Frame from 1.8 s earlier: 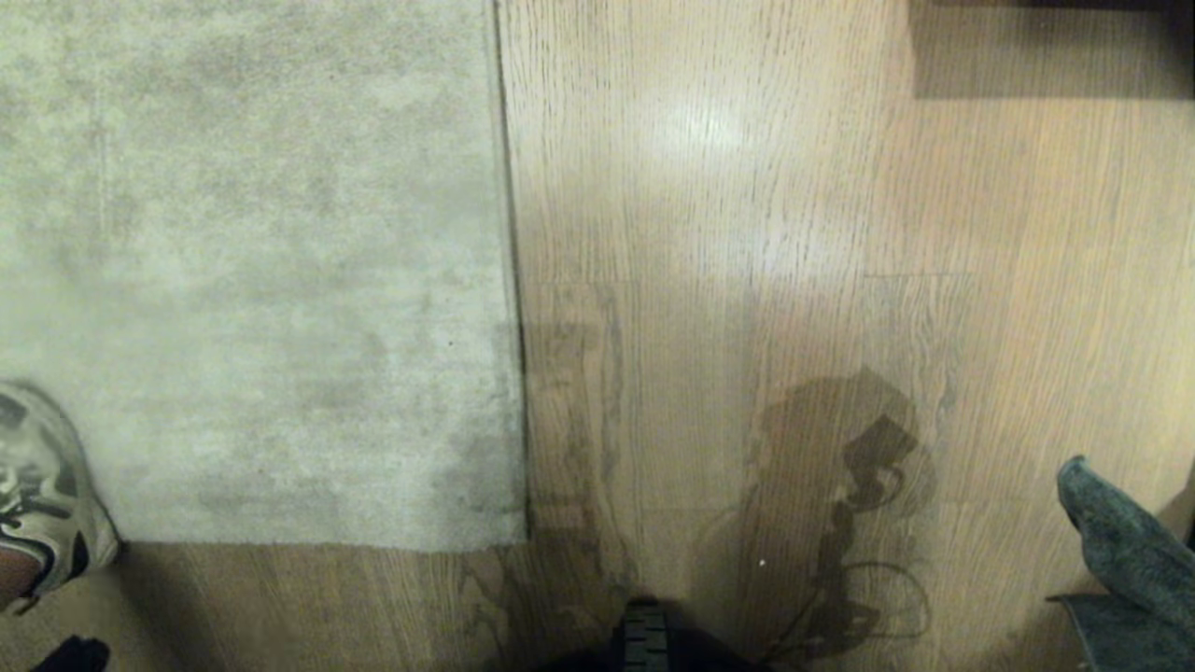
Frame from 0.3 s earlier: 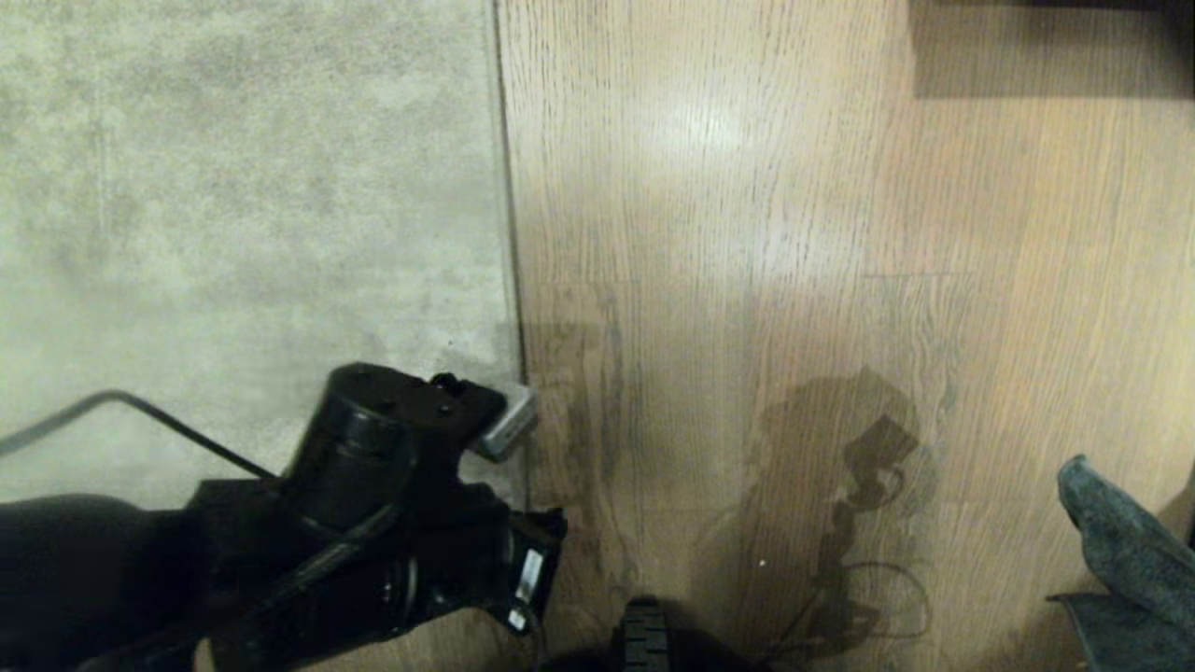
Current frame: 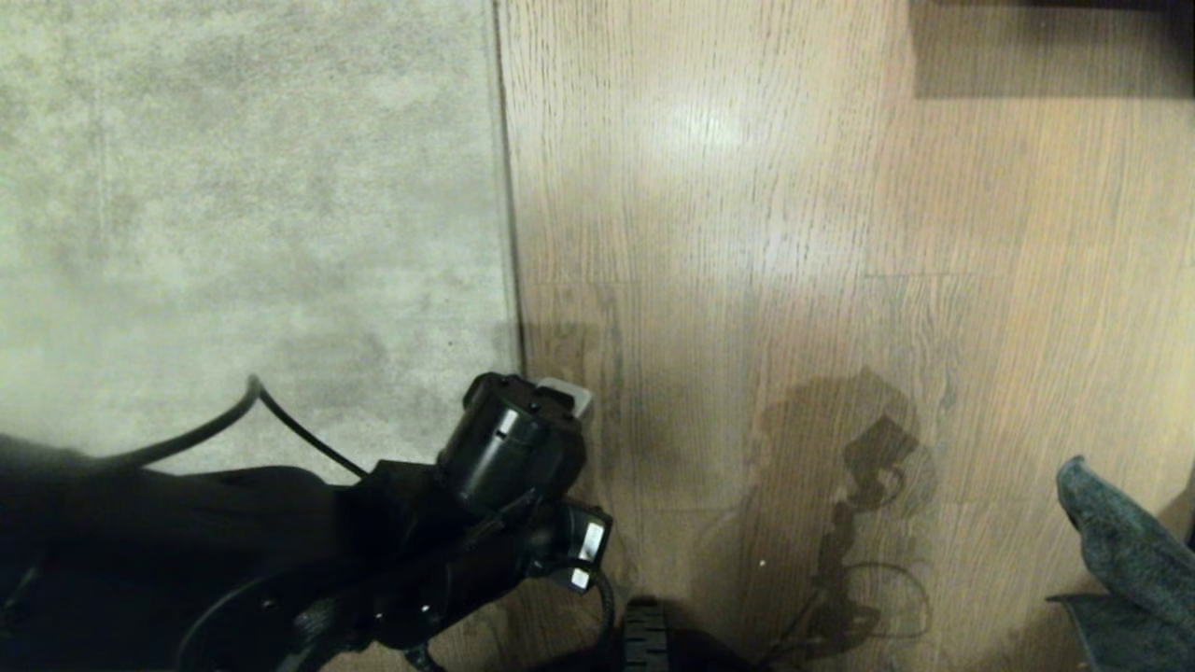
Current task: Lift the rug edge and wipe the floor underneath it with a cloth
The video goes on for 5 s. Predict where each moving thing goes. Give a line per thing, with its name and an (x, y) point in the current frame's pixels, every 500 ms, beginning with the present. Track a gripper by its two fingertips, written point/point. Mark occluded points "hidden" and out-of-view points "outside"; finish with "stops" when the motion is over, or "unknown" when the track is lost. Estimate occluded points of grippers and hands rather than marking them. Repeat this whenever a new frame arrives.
robot's left gripper: (583, 515)/(616, 530) (529, 506)/(598, 534) (482, 490)/(560, 522) (451, 463)/(529, 493) (483, 431)/(558, 453) (475, 419)/(547, 443) (460, 410)/(531, 435) (434, 412)/(510, 440) (397, 407)/(480, 435) (372, 373)/(460, 401) (375, 323)/(466, 348)

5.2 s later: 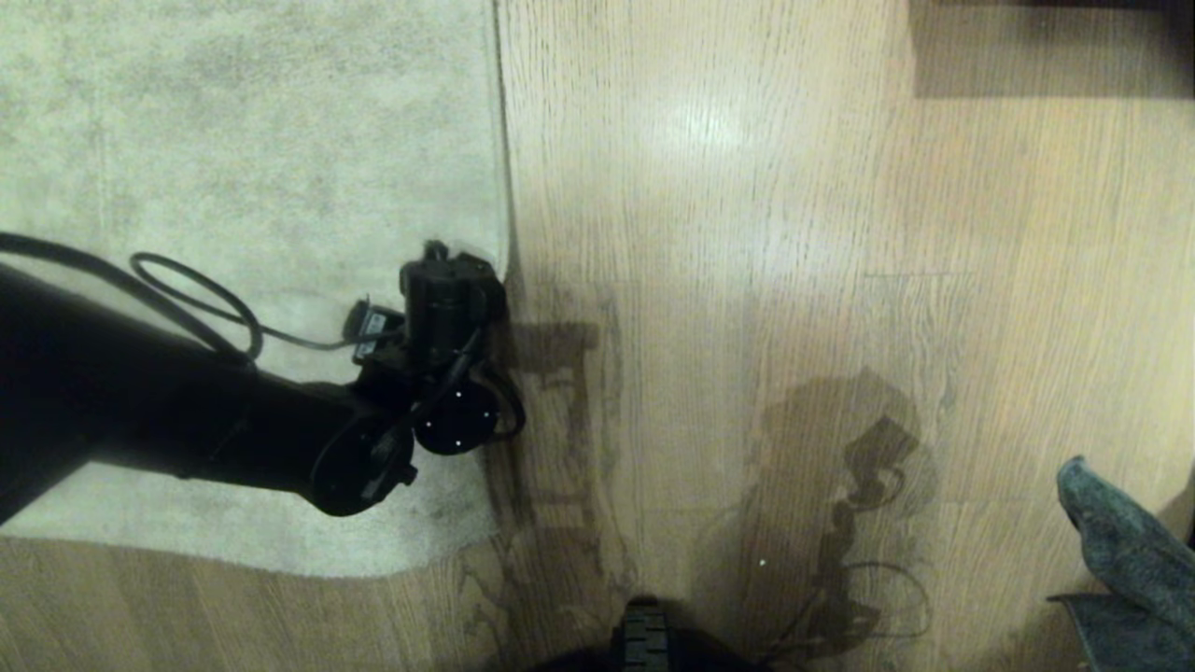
light grey rug: (252, 280) (246, 277) (240, 273) (239, 271) (239, 271) (236, 268) (233, 264) (229, 260) (226, 258) stops
robot's left gripper: (381, 321)/(472, 346) (387, 399)/(474, 428) (379, 440)/(466, 469) (400, 465)/(467, 488) (437, 479)/(444, 482) (423, 486)/(430, 489) (398, 478)/(406, 480) (377, 471)/(385, 473) (360, 472)/(368, 474) (337, 465)/(346, 467) (314, 450)/(323, 452)

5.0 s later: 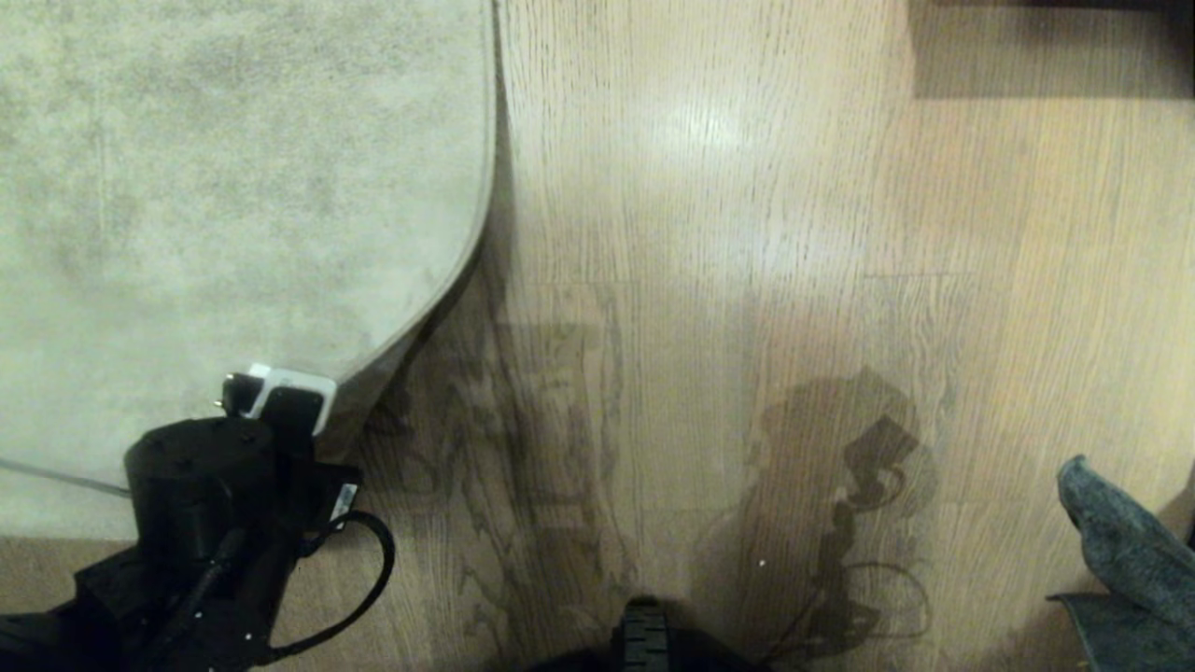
robot's left gripper: (314, 450)/(323, 452) (326, 419)/(335, 421) (325, 412)/(334, 414) (322, 410)/(330, 412) (330, 439)/(338, 443) (304, 426)/(311, 431) (287, 417)/(295, 422) stops

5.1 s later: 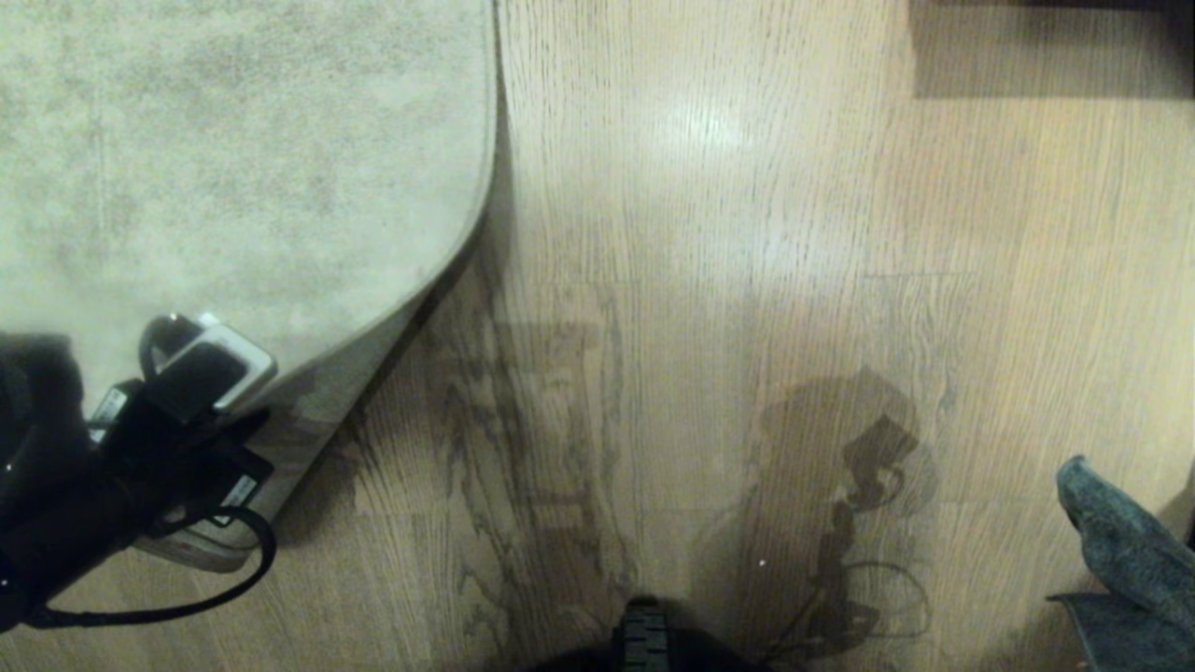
light grey rug: (218, 254) (218, 254) (218, 254) (220, 255) (229, 258) (238, 262) stops

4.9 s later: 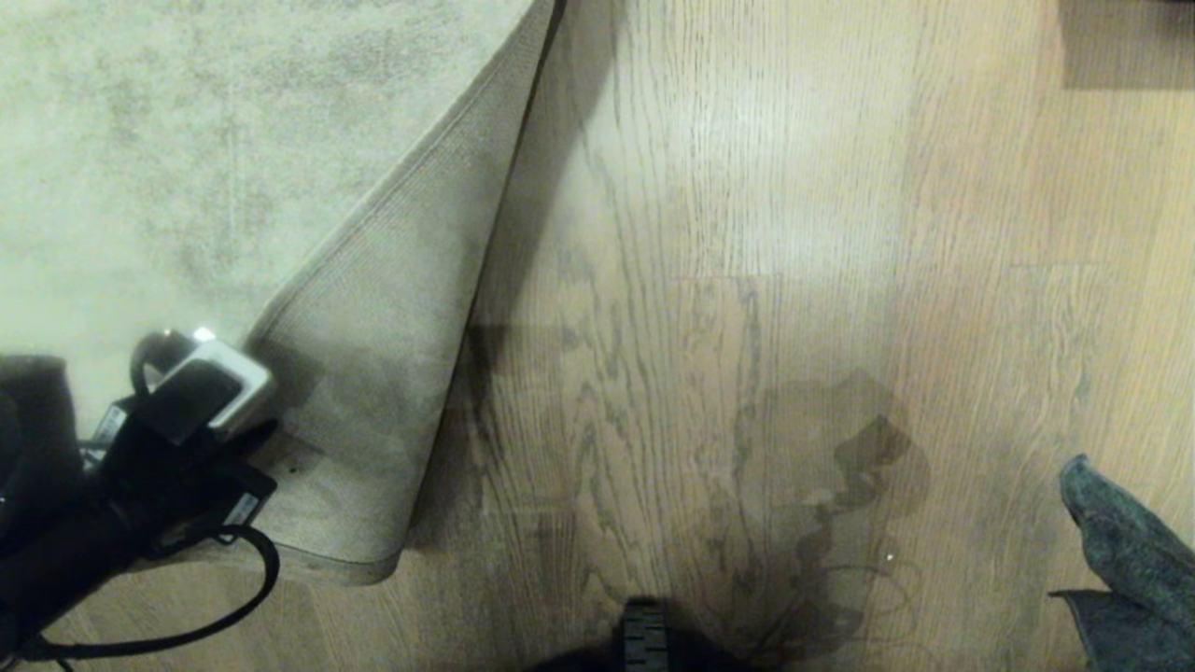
dark grey cloth: (1133, 577) (1133, 577) (1133, 577) (1132, 577) (1132, 574) (1126, 474) (945, 382) (743, 357) (618, 366) (591, 408) (567, 447)
robot's left gripper: (280, 440)/(288, 445) (280, 441)/(288, 446) (279, 451)/(287, 456) (280, 453)/(288, 458) (280, 456)/(288, 461) (283, 461)/(290, 466) (283, 460)/(291, 465) (283, 467)/(291, 472) (283, 473)/(291, 478) (284, 482)/(291, 487) (287, 486)/(294, 492)
robot's right gripper: outside outside outside outside outside outside (1026, 360)/(1028, 359) (766, 350)/(768, 349) (617, 409)/(620, 407) (577, 468)/(580, 466) (567, 495)/(569, 493)

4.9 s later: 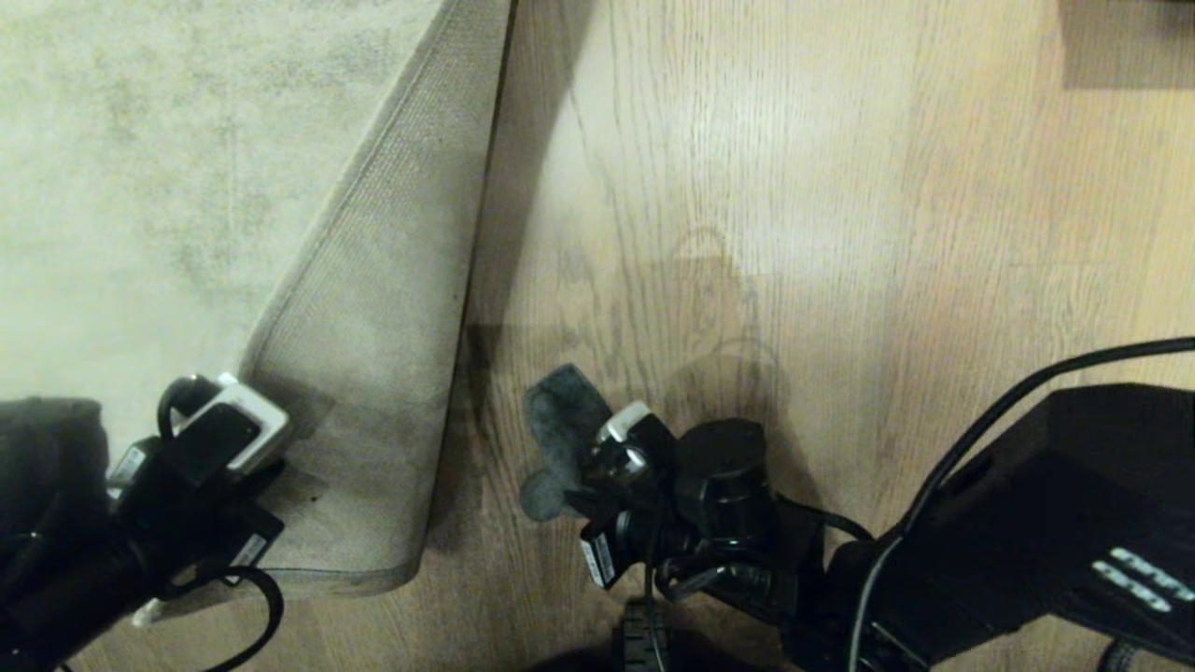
dark grey cloth: (568, 444) (579, 457) (623, 457) (657, 452) (645, 445) (590, 467) (578, 481) (637, 471) (694, 456) (666, 454) (577, 483)
robot's left gripper: (286, 486)/(293, 491) (292, 490)/(299, 495) (295, 494)/(302, 499) (297, 497)/(304, 502) (299, 496)/(306, 501) (296, 495)/(304, 500) (298, 497)/(305, 502) (310, 504)/(316, 509) stops
robot's right gripper: (568, 490)/(570, 488) (564, 489)/(566, 487) (643, 468)/(645, 467) (712, 461)/(714, 460) (670, 468)/(672, 467) (581, 525)/(584, 523) (574, 520)/(576, 519) (685, 502)/(687, 501) (763, 469)/(765, 469) (680, 507)/(682, 505) (577, 538)/(579, 536)

